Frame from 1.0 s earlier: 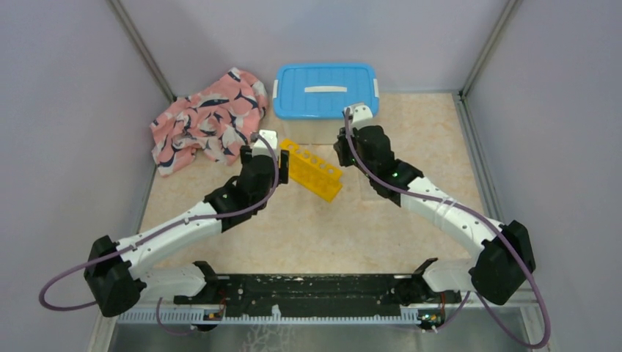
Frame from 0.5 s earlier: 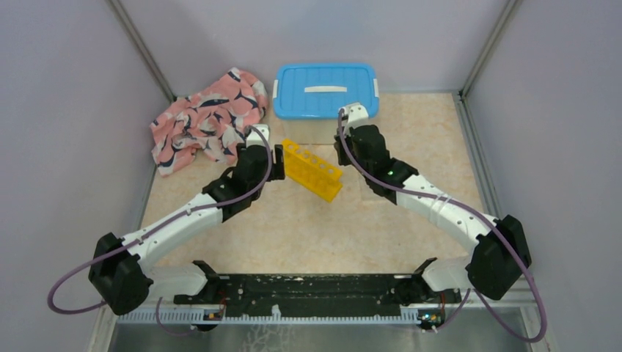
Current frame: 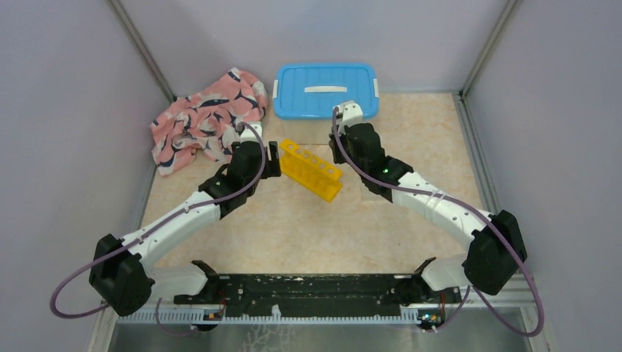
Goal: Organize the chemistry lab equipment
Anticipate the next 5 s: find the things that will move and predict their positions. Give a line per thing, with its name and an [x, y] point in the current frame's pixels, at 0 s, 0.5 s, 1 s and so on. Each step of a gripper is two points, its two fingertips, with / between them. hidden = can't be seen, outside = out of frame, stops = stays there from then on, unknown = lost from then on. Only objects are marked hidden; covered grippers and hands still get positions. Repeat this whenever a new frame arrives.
robot's left gripper: [254, 158]/[277, 158] [255, 160]/[277, 159] [255, 162]/[276, 160] [255, 162]/[276, 160] [255, 162]/[276, 160] [255, 162]/[276, 160] [256, 162]/[276, 160] [256, 162]/[276, 160] [255, 162]/[275, 160] [255, 129]/[278, 127] [225, 110]/[249, 107]
robot's right gripper: [331, 142]/[332, 142] [329, 146]/[330, 145] [321, 148]/[322, 148] [318, 153]/[319, 152] [318, 155]/[319, 155] [318, 155]/[318, 154] [317, 156]/[318, 155] [314, 158]/[322, 154] [313, 156]/[324, 150] [343, 127]/[357, 124] [417, 100]/[441, 107]

